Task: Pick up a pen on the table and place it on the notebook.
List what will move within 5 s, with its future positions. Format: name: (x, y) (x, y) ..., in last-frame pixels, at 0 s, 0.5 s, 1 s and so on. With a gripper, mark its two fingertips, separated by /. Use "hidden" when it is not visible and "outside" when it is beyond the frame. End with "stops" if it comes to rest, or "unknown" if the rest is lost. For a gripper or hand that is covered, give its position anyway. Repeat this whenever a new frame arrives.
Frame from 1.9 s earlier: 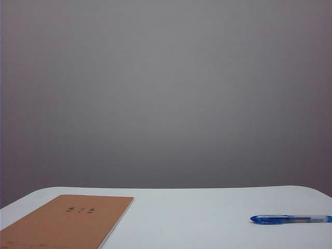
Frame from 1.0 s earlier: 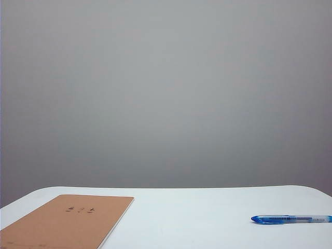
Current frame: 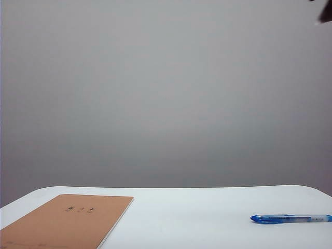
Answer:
blue pen: (294, 219) (294, 219) (294, 219) (294, 219) (294, 219) (294, 219) (294, 218) (295, 213) (246, 142) (152, 120) (117, 159)
robot's left gripper: outside (97, 38)/(97, 38) (148, 43)/(148, 43) (155, 54)/(155, 54) (151, 77)/(151, 77) (153, 74)/(153, 74) (154, 73)/(154, 73) (154, 72)/(154, 72) (128, 20)/(128, 20) outside outside
robot's right gripper: (314, 19)/(315, 19) (282, 58)/(284, 58) (294, 126)/(299, 125) (315, 162)/(305, 149) (314, 197)/(300, 186) (310, 211)/(297, 198) (310, 231)/(301, 216) (303, 223)/(303, 222) (259, 128)/(259, 127) (132, 114)/(134, 114) (92, 172)/(94, 172)

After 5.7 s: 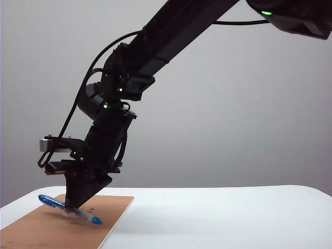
blue pen: (70, 209) (63, 221) stops
robot's right gripper: (67, 213)/(69, 213) (62, 211)/(79, 207) (114, 65)/(119, 66) outside outside outside outside outside outside outside outside

